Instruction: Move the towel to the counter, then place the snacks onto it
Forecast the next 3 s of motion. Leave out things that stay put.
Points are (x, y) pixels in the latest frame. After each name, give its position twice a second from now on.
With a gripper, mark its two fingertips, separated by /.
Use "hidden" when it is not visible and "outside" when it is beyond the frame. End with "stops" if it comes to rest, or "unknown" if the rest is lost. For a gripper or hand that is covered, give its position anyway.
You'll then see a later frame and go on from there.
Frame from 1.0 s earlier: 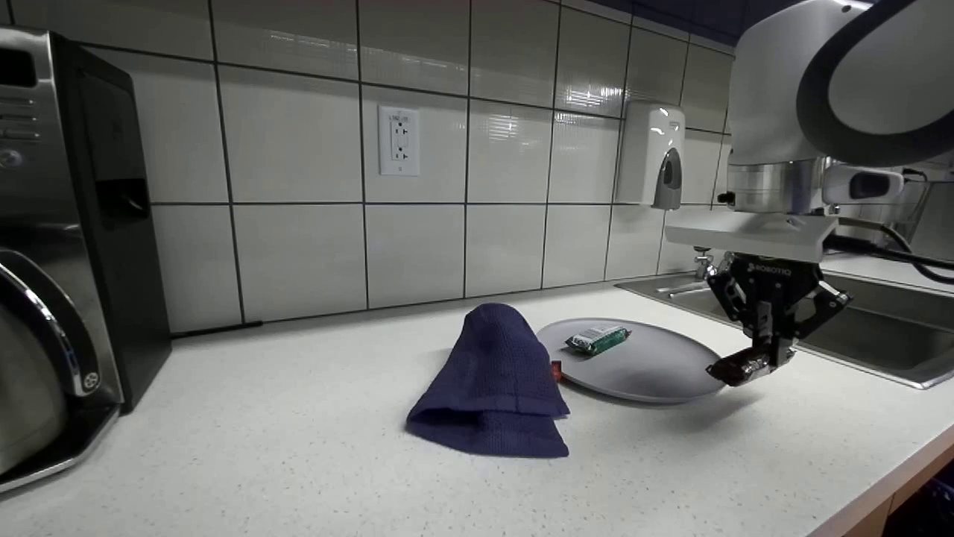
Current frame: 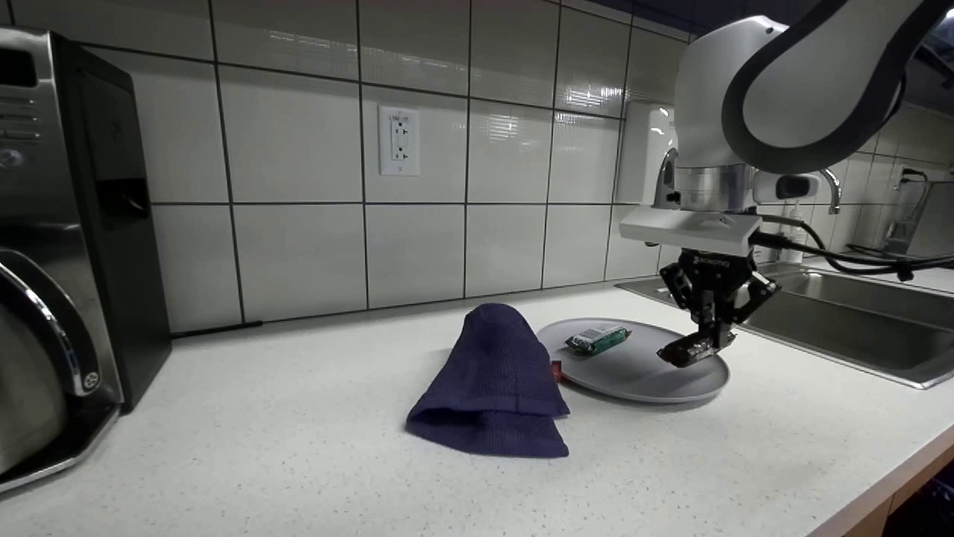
dark brown snack bar: (695, 346) (689, 358) (683, 370) stops
gripper: (718, 345)/(707, 342) (702, 356)/(690, 352) (708, 360)/(662, 347) (720, 346)/(651, 332) (758, 336)/(677, 327) (805, 316)/(713, 310) (826, 309)/(730, 305)

